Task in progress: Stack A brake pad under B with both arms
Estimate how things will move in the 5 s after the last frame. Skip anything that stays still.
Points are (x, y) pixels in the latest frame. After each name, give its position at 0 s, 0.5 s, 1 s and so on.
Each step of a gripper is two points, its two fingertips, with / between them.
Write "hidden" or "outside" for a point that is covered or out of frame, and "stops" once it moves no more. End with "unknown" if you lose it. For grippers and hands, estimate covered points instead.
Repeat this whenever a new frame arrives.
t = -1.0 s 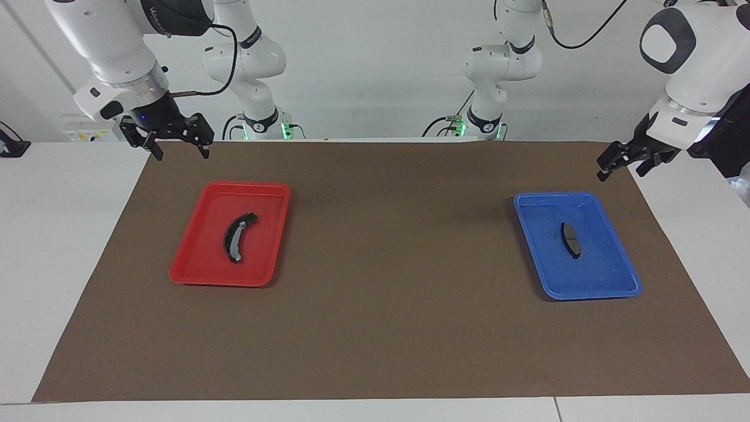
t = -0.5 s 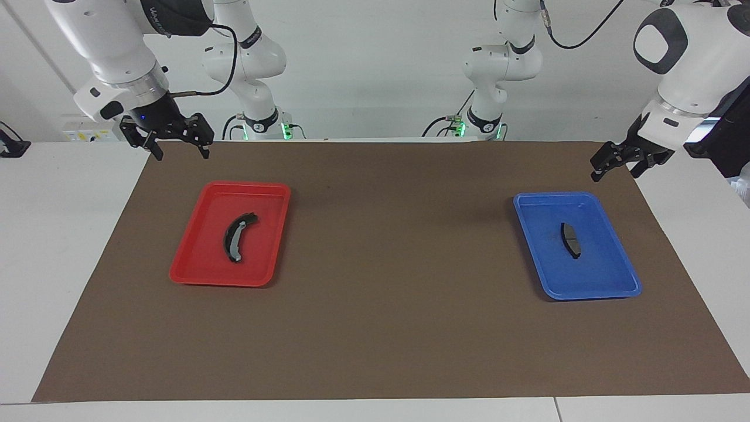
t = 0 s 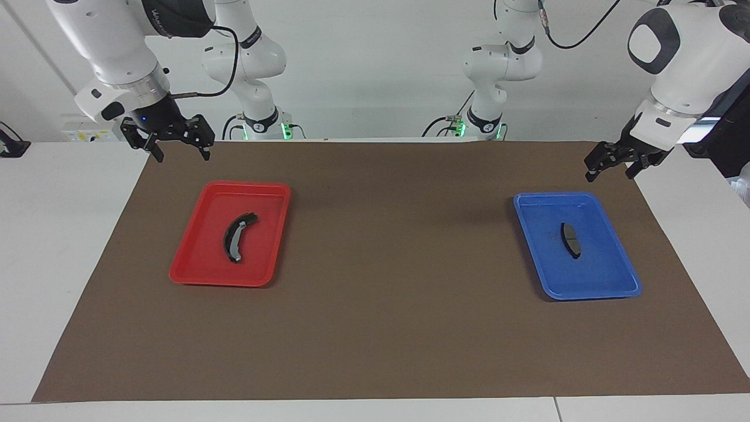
curved grey and black brake shoe: (238, 237) (238, 237) (238, 237) (238, 237) (238, 237) (236, 236) (234, 233) (260, 226) (270, 226) (266, 229) (264, 230)
small dark brake pad: (571, 240) (571, 240) (571, 240) (571, 240) (571, 240) (571, 240) (573, 239) (554, 237) (486, 243) (430, 249) (414, 250)
robot's left gripper: (594, 178)/(631, 174) (595, 177)/(632, 173) (586, 194)/(622, 191) (577, 228)/(609, 226) (566, 242)/(596, 241) (566, 241)/(591, 239) (570, 239)/(582, 239) (554, 236)/(567, 236) (475, 243)/(487, 241) (420, 250)/(432, 248) (403, 251)/(419, 249)
robot's right gripper: (161, 158)/(205, 156) (181, 193)/(220, 191) (205, 229)/(239, 228) (213, 236)/(242, 235) (220, 240)/(242, 239) (224, 240)/(239, 240) (220, 234)/(236, 233) (248, 224)/(265, 223) (259, 226)/(276, 224) (253, 228)/(270, 226) (251, 228)/(268, 227)

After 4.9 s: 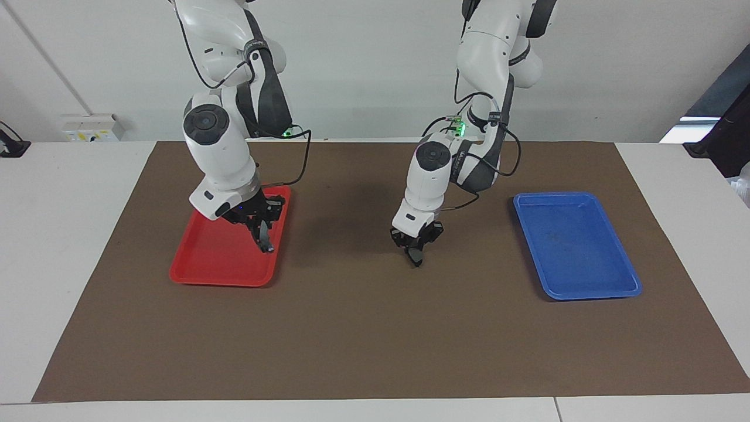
curved grey and black brake shoe: (264, 230) (265, 231) (342, 235) (408, 242) (414, 243) stops
robot's left gripper: (407, 252)/(418, 250) (403, 254)/(433, 249) (455, 257)/(485, 249) (513, 236)/(545, 230) (574, 198)/(608, 192) (599, 167)/(635, 161) stops
robot's right gripper: (251, 228)/(268, 227) (253, 229)/(270, 228) (329, 230)/(345, 228) (394, 250)/(409, 246) (401, 248)/(415, 244) (398, 252)/(411, 248) (398, 254)/(412, 249) (384, 253)/(415, 244) (252, 212)/(293, 212) (150, 153)/(193, 155) (136, 148)/(177, 150)

